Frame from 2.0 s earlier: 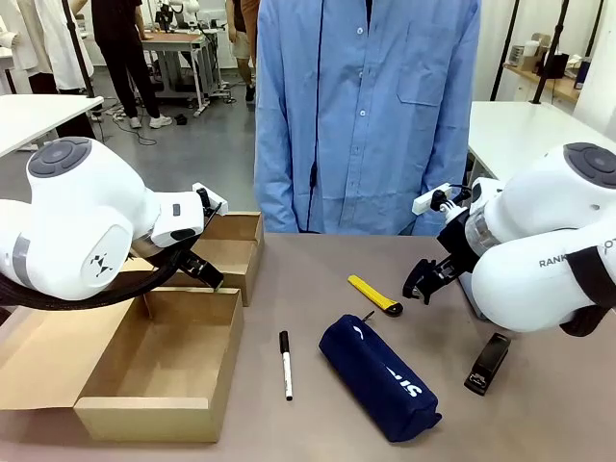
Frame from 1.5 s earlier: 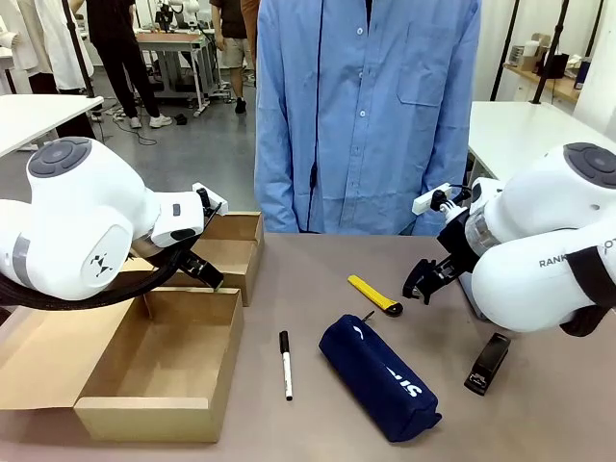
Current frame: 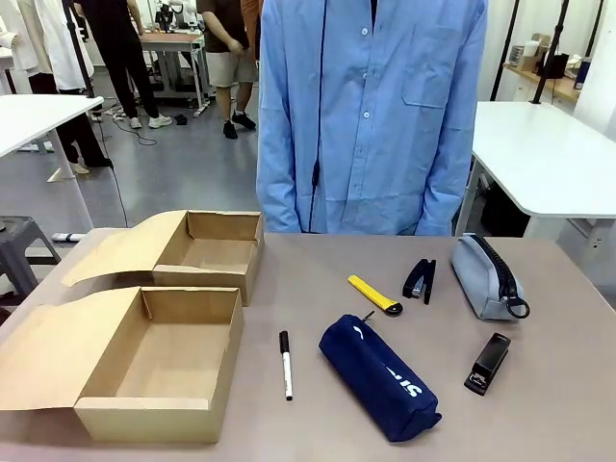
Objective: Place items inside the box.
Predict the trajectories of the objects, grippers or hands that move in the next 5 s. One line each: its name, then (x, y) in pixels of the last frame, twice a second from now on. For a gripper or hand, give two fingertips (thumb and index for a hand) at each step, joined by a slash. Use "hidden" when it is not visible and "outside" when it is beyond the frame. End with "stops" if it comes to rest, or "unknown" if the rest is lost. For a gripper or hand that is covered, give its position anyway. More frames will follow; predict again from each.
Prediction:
gray zippered pencil case: (488, 277) (488, 277) (488, 277) (488, 278) (478, 262) (452, 220) (384, 204) (307, 194) (233, 204) (194, 231) (200, 240)
hand on the left: outside outside outside outside outside (307, 221)/(300, 231) (290, 201)/(278, 214) (269, 175)/(250, 192) (233, 179)/(211, 187) (202, 212)/(175, 206) (214, 226)/(179, 223)
hand on the right: outside outside (429, 224)/(432, 236) (458, 239)/(470, 252) (468, 269)/(498, 275) (448, 220)/(469, 222) (420, 197)/(435, 201) (390, 180)/(400, 189) (387, 197)/(394, 206) (410, 237)/(417, 244) outside
robot's right gripper: outside outside outside outside outside outside outside outside/(595, 280) (601, 312)/(560, 296) (550, 332)/(490, 337) (531, 347)/(471, 345)

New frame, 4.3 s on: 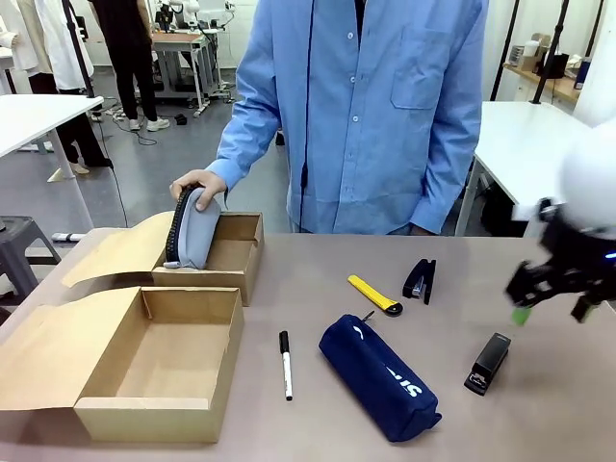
gray zippered pencil case: (193, 228) (195, 235) (208, 248) stops
large black stapler: (487, 364) (487, 364) (487, 364) (487, 364) (487, 364) (487, 364) (487, 364) (487, 364) (484, 362) (495, 358) (544, 355)
hand on the left: (199, 209)/(176, 199) (207, 218)/(174, 217) (224, 239)/(186, 234) (235, 235)/(190, 238) (235, 226)/(204, 222) (270, 212)/(263, 217) outside outside (279, 233)/(271, 240) (293, 240)/(287, 253) (308, 305)/(300, 330)
robot's right gripper: (579, 319)/(522, 318) (541, 351)/(481, 358) (522, 338)/(466, 329) (516, 343)/(462, 340) (525, 351)/(467, 331) (517, 348)/(465, 321) (516, 366)/(464, 339) (497, 373)/(467, 358) (494, 374)/(468, 360) (491, 372)/(471, 362) (546, 360)/(517, 353)

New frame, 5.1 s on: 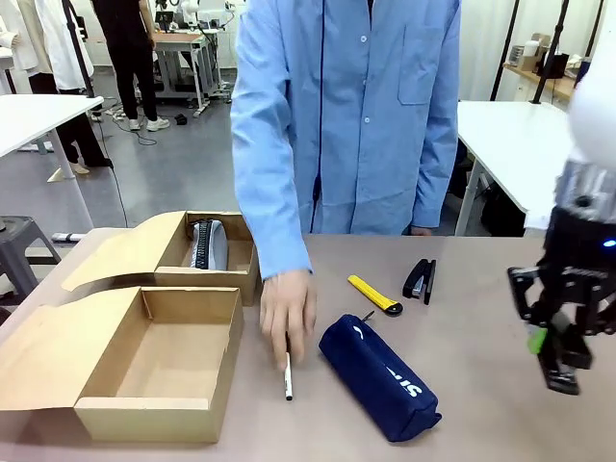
white marker with black cap: (286, 366) hidden (261, 237) (194, 216) (191, 241) (189, 251) (189, 253) hidden hidden hidden (189, 253)
large black stapler: (562, 355) (562, 351) (509, 343) (492, 337) (321, 308) (259, 314) (228, 319) (200, 332) (208, 367) (205, 363) (205, 362)
hand on the left: (309, 334)/(298, 362) (297, 371)/(288, 402) (258, 246)/(256, 260) (179, 210)/(190, 231) (182, 229)/(185, 244) (187, 235)/(182, 248) (219, 213)/(210, 222) outside outside outside outside
robot's right gripper: (564, 357)/(533, 350) (562, 350)/(532, 343) (507, 342)/(482, 339) (510, 343)/(485, 339) (334, 317)/(311, 306) (257, 326)/(235, 315) (245, 324)/(223, 315) (209, 330)/(187, 327) (220, 326)/(171, 317) (223, 325)/(167, 315) (283, 286)/(223, 281)

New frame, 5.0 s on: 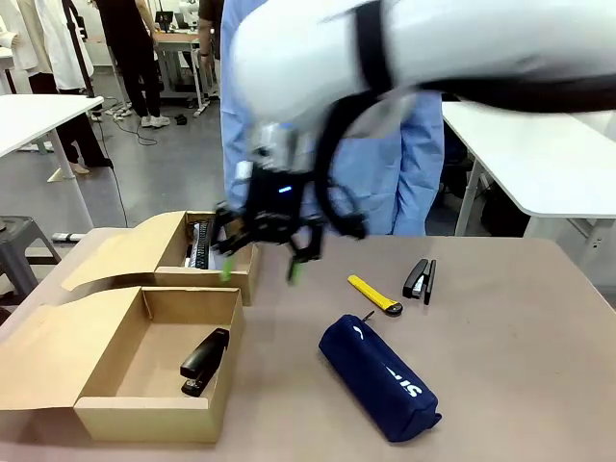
small black stapler: (420, 281) (420, 281) (420, 281) (416, 272) (368, 223) (301, 207) (236, 238) (240, 253) stops
hand on the left: outside outside outside (302, 231)/(294, 240) (326, 215)/(314, 227) (311, 204)/(296, 217) (247, 237)/(223, 235) (249, 247)/(228, 256) (288, 195)/(283, 201) outside outside
hand on the right: outside (386, 228)/(390, 236) (397, 263)/(410, 277) (402, 272)/(413, 286) (365, 213)/(373, 231) (356, 191)/(362, 211) (398, 234)/(406, 241) outside outside outside outside
robot's right gripper: (283, 286)/(223, 281) (427, 299)/(378, 269) (450, 316)/(402, 281) (541, 254)/(515, 201) outside outside outside outside outside (549, 307)/(534, 267) (421, 317)/(374, 304)

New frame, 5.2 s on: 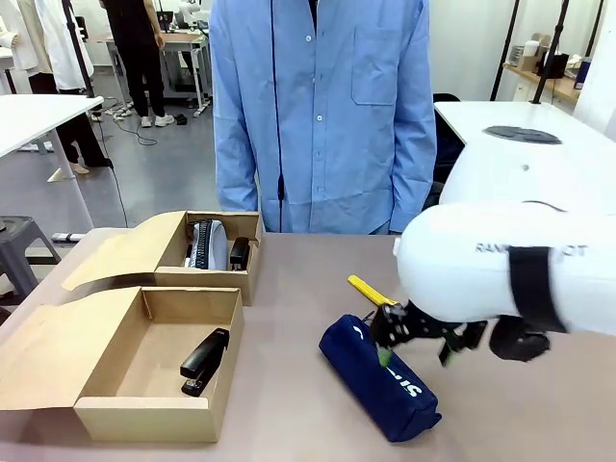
yellow utility knife: (375, 295) (375, 295) (375, 295) (370, 281) (346, 237) (305, 196) (203, 208) (183, 239) (185, 253) stops
hand on the left: outside outside outside outside outside (301, 188)/(310, 206) (204, 203)/(201, 213) (195, 215)/(181, 227) (232, 224)/(220, 234) (273, 231)/(267, 238) outside
hand on the right: outside outside (369, 252)/(379, 263) (370, 277)/(384, 284) (351, 240)/(356, 249) (333, 201)/(325, 210) outside outside outside outside outside
robot's right gripper: (432, 355)/(377, 349) (444, 351)/(385, 343) (422, 354)/(363, 345) (423, 355)/(364, 346) (419, 360)/(364, 365) (401, 349)/(353, 365) (403, 359)/(359, 378) (392, 377)/(358, 394) (378, 383)/(371, 387) (378, 379)/(371, 382) (384, 381)/(380, 383)

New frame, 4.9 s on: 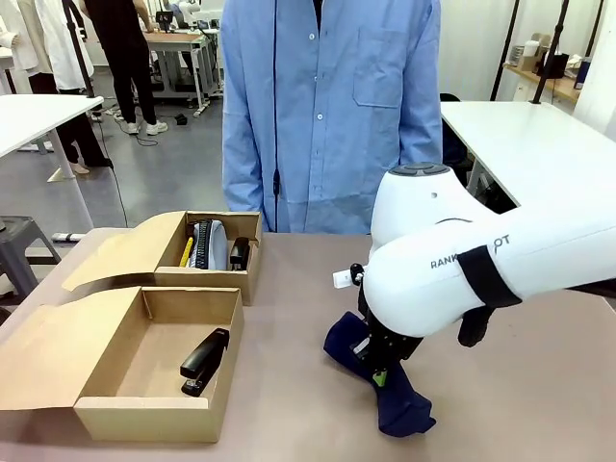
navy pencil case with white lettering: (379, 374) (368, 336) (357, 326) (413, 342) (460, 353) (471, 348) (472, 351) (414, 324) (294, 289) (173, 304) (173, 312)
cardboard box with hinged lid: (177, 255) (177, 255) (177, 255) (187, 245) (198, 239) (209, 247) (210, 254) stops
hand on the left: outside outside (203, 190)/(193, 207) (176, 154)/(175, 176) (170, 135)/(172, 157) (244, 182)/(233, 185) (258, 205)/(251, 216) (266, 218)/(259, 227) (272, 230)/(265, 233) outside outside
hand on the right: outside (366, 223)/(372, 232) (199, 190)/(192, 210) (164, 179)/(149, 214) (151, 180)/(131, 223) (228, 224)/(220, 254) (242, 256)/(249, 269) outside outside outside outside
robot's right gripper: (382, 380)/(378, 381) (373, 349)/(367, 349) (362, 332)/(356, 331) (327, 326)/(321, 325) (465, 358)/(458, 356) (473, 355)/(466, 352) (473, 357)/(467, 354) (456, 342)/(449, 340) (288, 290)/(282, 288) (186, 315)/(180, 313) (185, 327)/(180, 325)

